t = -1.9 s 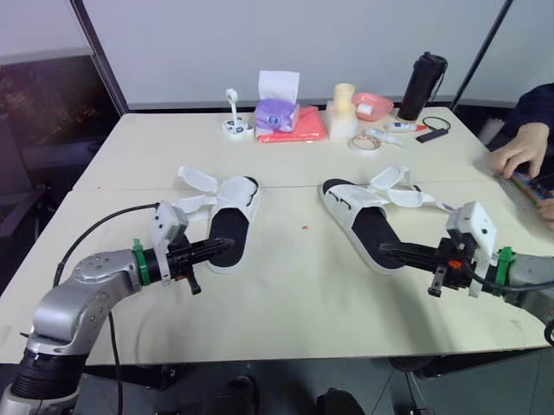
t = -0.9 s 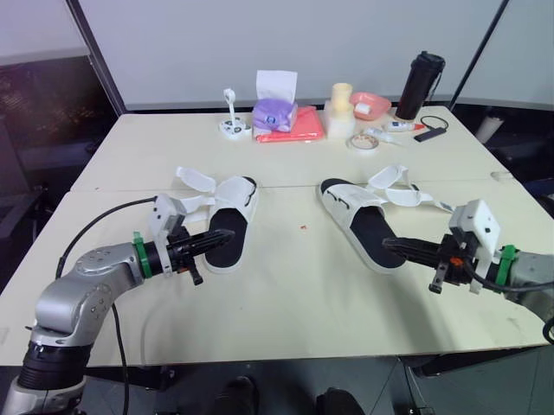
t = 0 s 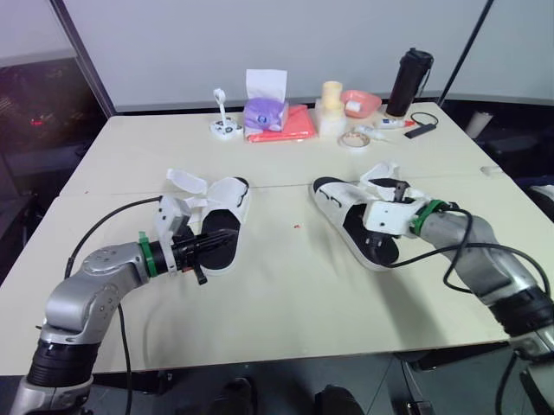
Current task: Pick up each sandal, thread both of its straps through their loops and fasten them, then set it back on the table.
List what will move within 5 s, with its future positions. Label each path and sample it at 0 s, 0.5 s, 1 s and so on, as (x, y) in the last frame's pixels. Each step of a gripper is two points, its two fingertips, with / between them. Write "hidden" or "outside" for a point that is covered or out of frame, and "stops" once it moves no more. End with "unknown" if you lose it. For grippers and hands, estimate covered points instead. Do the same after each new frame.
white and black strap sandal: (360, 217) (357, 216) (353, 214) (345, 233) (336, 252) (332, 260) (333, 260) stops
left gripper: (237, 232)/(236, 235) (241, 230)/(241, 233) (243, 228)/(242, 232) (248, 229)/(247, 232) (253, 230)/(252, 233) (262, 243)/(262, 246) (271, 254)/(271, 257) (288, 265)/(287, 268) (292, 269)/(292, 272) (297, 273)/(297, 277) (301, 276)/(300, 280)
right gripper: (357, 233)/(368, 180) (341, 224)/(343, 173) (332, 207)/(332, 184) (320, 229)/(319, 212) (308, 251)/(305, 240) (329, 268)/(309, 239) (369, 263)/(365, 228) (353, 239)/(371, 209) (339, 214)/(350, 193) (326, 189)/(329, 178) (315, 164)/(313, 160)

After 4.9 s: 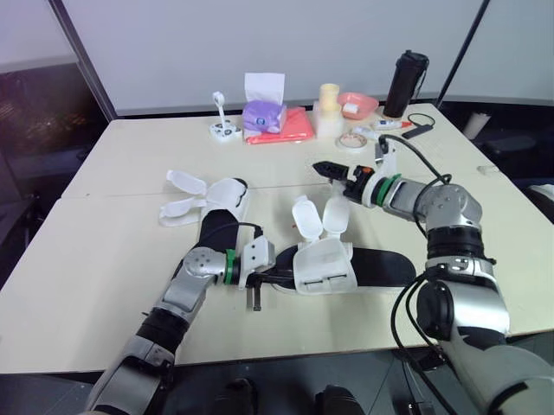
white and black strap sandal: (338, 260) (338, 260) (342, 271) (346, 280) (348, 279) (349, 278) (353, 283) stops
left gripper: (301, 276)/(300, 280) (301, 276)/(300, 280) (302, 275)/(301, 279) (303, 274)/(302, 279) (304, 275)/(304, 279) (305, 275)/(305, 279) (310, 289)/(308, 293) (308, 286)/(307, 290) stops
right gripper: (315, 169)/(313, 165) (316, 144)/(315, 140) (316, 205)/(317, 201) (320, 266)/(321, 254) (338, 330)/(333, 279) (363, 347)/(365, 303) (338, 341)/(342, 325) (324, 337)/(327, 334) (337, 308)/(340, 304) (344, 287)/(347, 284) (343, 285)/(346, 282)

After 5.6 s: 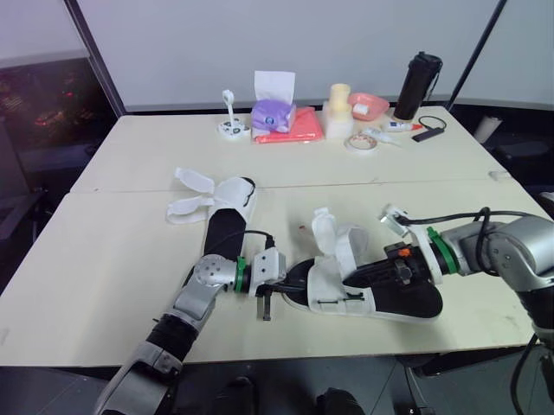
right gripper: (342, 283)/(345, 280) (335, 280)/(338, 278) (343, 280)/(345, 278) (345, 277)/(348, 274) (343, 272)/(346, 270) (340, 267)/(344, 267) (337, 263)/(343, 264) (337, 264)/(342, 264) (338, 277)/(346, 269) (340, 292)/(352, 275) (342, 307)/(357, 281)

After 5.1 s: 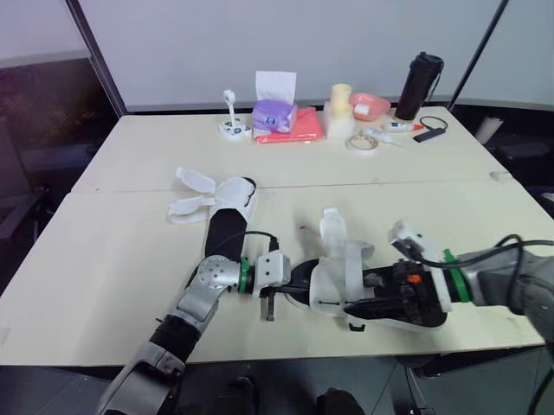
white and black strap sandal: (359, 286) (359, 286) (358, 286) (358, 286) (359, 286) (357, 282) (353, 267) (350, 263) (349, 268) stops
left gripper: (309, 289)/(308, 292) (309, 290)/(308, 294) (308, 292)/(307, 296) (309, 293)/(308, 296) (309, 293)/(308, 297) (309, 293)/(308, 297) (313, 291)/(312, 295) (309, 282)/(308, 286) (306, 272)/(305, 276) (307, 278)/(306, 281) (310, 284)/(309, 288)
right gripper: (343, 310)/(358, 282) (346, 326)/(362, 301) (350, 342)/(366, 320) (347, 345)/(355, 333) (354, 367)/(356, 362) (355, 350)/(357, 344) (345, 290)/(347, 286) (347, 297)/(348, 292) (345, 303)/(346, 298) (346, 303)/(347, 298) (345, 288)/(348, 282)

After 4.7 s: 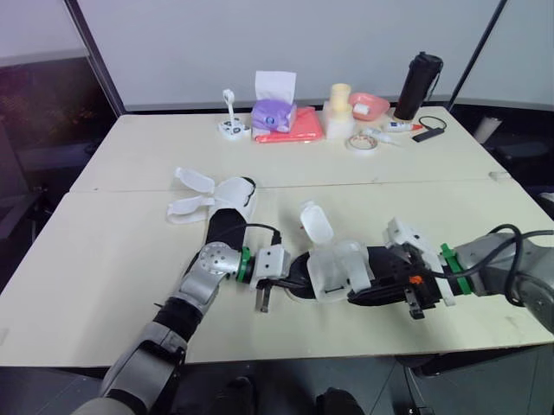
white and black strap sandal: (351, 270) (350, 267) (350, 265) (350, 265) (350, 265) (346, 265) (344, 276) (345, 279) stops
left gripper: (308, 284)/(307, 288) (310, 284)/(309, 288) (310, 284)/(309, 288) (310, 284)/(309, 288) (310, 284)/(309, 288) (306, 282)/(306, 285) (297, 271)/(296, 275) stops
right gripper: (348, 301)/(349, 296) (340, 275)/(345, 265) (328, 245)/(339, 221) (332, 242)/(337, 227) (335, 239)/(335, 233) (352, 257)/(353, 253) (348, 278)/(350, 273) (360, 265)/(376, 239) (327, 246)/(349, 229) (305, 219)/(320, 213) (289, 191)/(294, 194)

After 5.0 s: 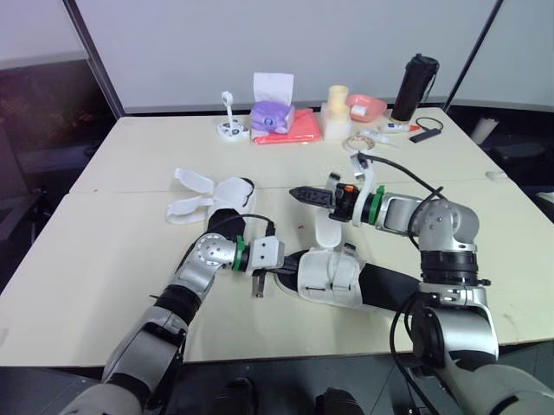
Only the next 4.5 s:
white and black strap sandal: (349, 281) (349, 281) (349, 282) (350, 284) (351, 285) (351, 287) (354, 288) (357, 289) stops
right gripper: (289, 191)/(294, 194) (293, 184)/(298, 186) (294, 223)/(297, 221) (303, 274)/(303, 258) (320, 311)/(317, 277) (337, 349)/(331, 295) (321, 342)/(320, 310) (298, 325)/(303, 322) (299, 306)/(304, 304) (309, 257)/(313, 255)

